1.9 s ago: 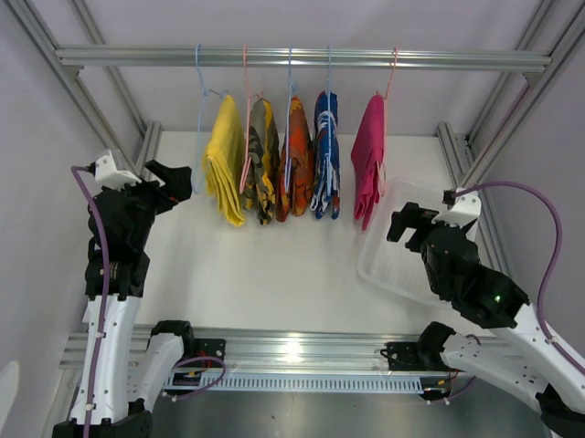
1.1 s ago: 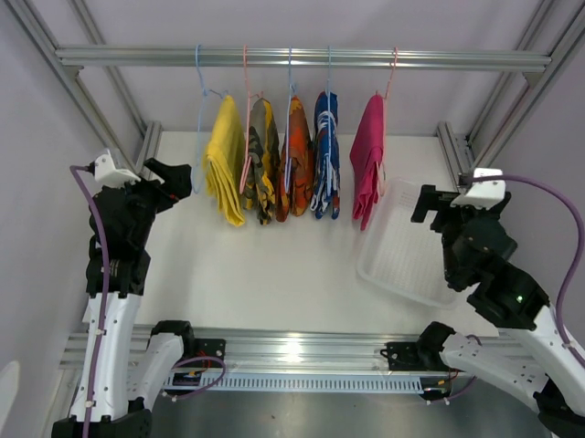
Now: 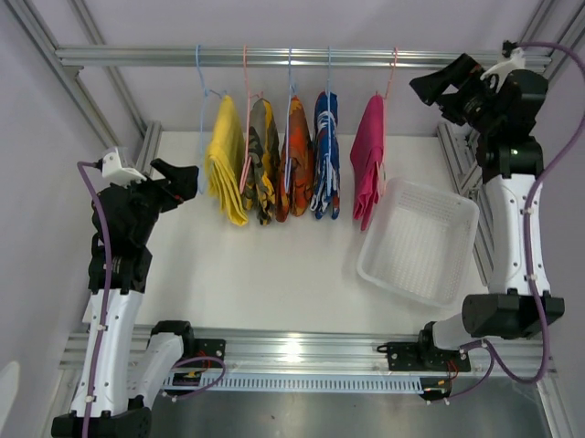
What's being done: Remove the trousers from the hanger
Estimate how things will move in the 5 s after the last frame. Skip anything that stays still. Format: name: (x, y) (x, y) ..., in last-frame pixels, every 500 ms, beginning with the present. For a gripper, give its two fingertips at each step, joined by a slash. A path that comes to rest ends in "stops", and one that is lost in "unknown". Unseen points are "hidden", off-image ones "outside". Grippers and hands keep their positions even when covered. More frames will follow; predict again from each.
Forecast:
pink wire hanger: (384, 130) (384, 130) (385, 126) (381, 124) (380, 126) (382, 132) (381, 133) (370, 136) (366, 132) (371, 124) (377, 125)
right gripper: (410, 83)/(438, 102) (382, 103)/(395, 120) (373, 113)/(376, 119) (366, 110)/(368, 113) (366, 110)/(367, 114) (367, 115)/(369, 119) (366, 118)/(368, 121) (359, 117)/(361, 121) (353, 114)/(355, 117) (357, 106)/(359, 109) (365, 108)/(367, 112)

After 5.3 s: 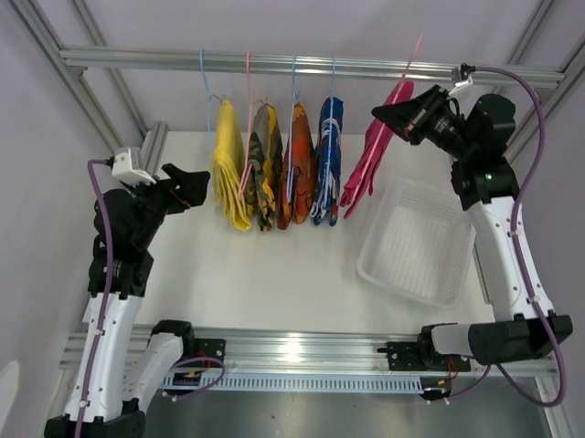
pink trousers: (374, 150) (385, 173) (397, 177) (399, 194) (394, 221) (391, 232) (388, 238) stops
pink wire hanger: (382, 127) (393, 157) (402, 159) (403, 175) (400, 203) (399, 214) (398, 220) (399, 218) (402, 222) (405, 225) (408, 228)
left gripper: (165, 165)/(209, 172) (178, 186)/(215, 200) (207, 211)/(232, 228) (251, 220)/(280, 236) (293, 230)/(330, 245) (313, 235)/(352, 255) (327, 240)/(366, 264) (350, 254)/(384, 282) (350, 252)/(382, 277) (350, 249)/(381, 273) (350, 246)/(378, 270)
right gripper: (371, 110)/(373, 114) (381, 139)/(383, 142) (387, 138)/(389, 142) (388, 156)/(389, 159) (385, 184)/(387, 188) (385, 195)/(387, 199) (385, 200)/(387, 204) (386, 198)/(388, 202) (389, 202)/(391, 205) (392, 205)/(393, 209) (394, 208)/(396, 212)

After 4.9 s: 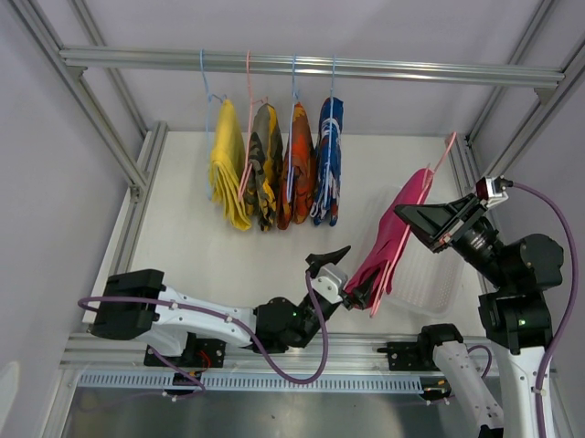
pink trousers: (389, 240) (390, 242) (390, 244) (392, 244) (393, 245) (377, 250) (363, 252) (366, 257) (386, 268) (381, 249) (383, 236)
pink wire hanger: (408, 228) (407, 230) (406, 233) (407, 237) (406, 243) (397, 246) (389, 247) (387, 250) (394, 255) (395, 231) (399, 226)
white plastic basket: (412, 251) (412, 251) (412, 251) (412, 251) (412, 251) (407, 256) (400, 260) (394, 260) stops
left gripper: (350, 246)/(379, 269) (354, 246)/(381, 271) (359, 246)/(385, 273) (372, 252)/(387, 272) (383, 259)/(387, 271) (368, 257)/(371, 267) (353, 255)/(357, 263) (343, 248)/(350, 257) (333, 238)/(350, 251) (336, 243)/(363, 268) (347, 252)/(372, 279)
right gripper: (394, 208)/(396, 212) (393, 210)/(395, 214) (392, 213)/(394, 217) (393, 218)/(395, 221) (392, 225)/(394, 228) (388, 231)/(390, 234) (384, 236)/(385, 240) (381, 241)/(383, 245) (380, 241)/(382, 244) (380, 215)/(382, 218) (384, 208)/(386, 212)

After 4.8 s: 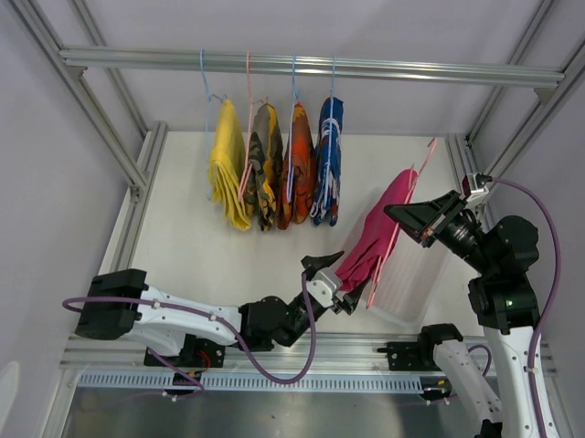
pink trousers: (377, 233) (390, 240) (389, 236) (392, 238) (389, 245) (378, 250) (357, 251) (322, 231) (338, 261) (373, 295) (390, 293)
pink wire hanger: (398, 225) (400, 227) (401, 232) (403, 240) (395, 250) (387, 257) (381, 264) (387, 257) (420, 227) (478, 242) (498, 265)
white plastic basket: (391, 259) (392, 258) (392, 258) (392, 258) (391, 260) (386, 264) (378, 276) stops
left gripper: (344, 252)/(369, 278) (352, 253)/(376, 279) (375, 256)/(382, 268) (378, 258)/(382, 264) (370, 255)/(373, 260) (363, 245)/(367, 251) (349, 220)/(354, 227) (299, 197)/(304, 204) (342, 218)/(347, 223) (389, 233)/(429, 250) (383, 239)/(426, 270)
right gripper: (383, 208)/(385, 212) (385, 209)/(387, 213) (387, 214)/(388, 218) (389, 222)/(390, 226) (384, 235)/(385, 239) (378, 247)/(380, 251) (374, 255)/(376, 259) (376, 252)/(378, 255) (402, 232)/(404, 236) (429, 251)/(431, 254) (460, 268)/(462, 271)

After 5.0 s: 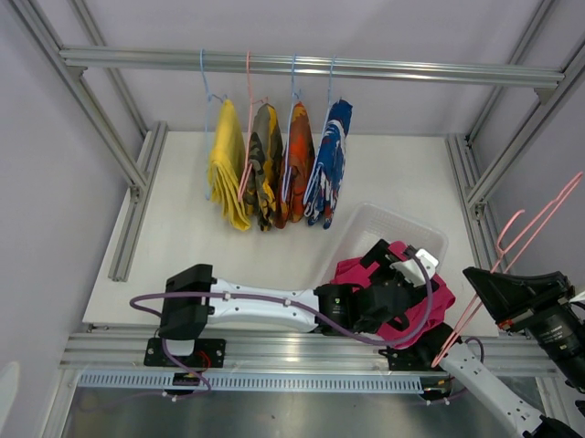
pink trousers: (391, 293) (395, 294) (402, 295) (410, 290) (405, 284) (398, 274) (397, 275) (394, 274) stops
pink wire hanger: (500, 267) (494, 268) (483, 270) (483, 270) (483, 269) (479, 267) (470, 265) (417, 267) (379, 258) (350, 261) (331, 263)
white plastic basket: (381, 276) (382, 276) (403, 273) (415, 273) (413, 268) (403, 260) stops
left gripper: (382, 240)/(426, 272) (369, 249)/(411, 285) (392, 246)/(433, 280) (391, 252)/(434, 283) (383, 245)/(425, 276) (376, 235)/(418, 267) (365, 212)/(417, 251) (336, 202)/(363, 248) (344, 240)/(353, 266) (334, 241)/(337, 261) (333, 241)/(335, 253)
right gripper: (463, 269)/(464, 273) (453, 269)/(455, 273) (444, 270)/(446, 274) (446, 270)/(448, 274) (446, 269)/(448, 273) (443, 267)/(444, 270) (435, 267)/(437, 271) (392, 285)/(394, 289) (360, 292)/(362, 295) (335, 292)/(336, 296) (319, 304)/(320, 307)

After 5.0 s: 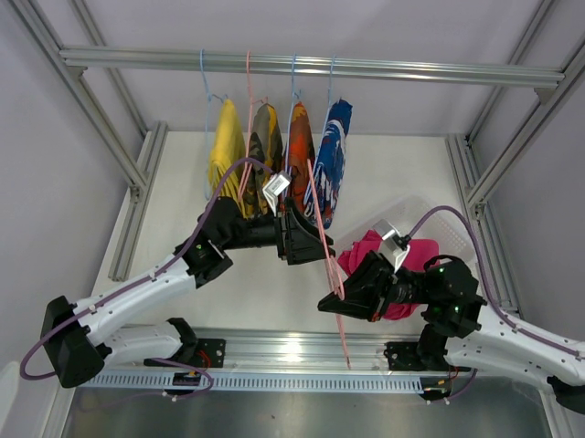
pink wire hanger: (329, 264) (325, 261) (332, 258) (337, 254) (340, 247) (373, 232) (395, 218) (394, 206) (391, 178) (383, 158) (382, 137)
left gripper: (333, 241)/(335, 253) (333, 243)/(333, 247) (332, 242)/(333, 246) (332, 240)/(332, 244) (331, 239)/(335, 249) (321, 230)/(333, 247) (295, 211)/(314, 231) (263, 193)/(290, 213) (248, 188)/(279, 204) stops
right gripper: (318, 305)/(319, 308) (318, 306)/(320, 309) (332, 294)/(334, 297) (343, 282)/(345, 286) (342, 272)/(344, 276) (370, 258)/(372, 262) (388, 240)/(390, 244) (383, 220)/(385, 224) (380, 184)/(382, 188) (373, 155)/(375, 159) (373, 136)/(376, 140)

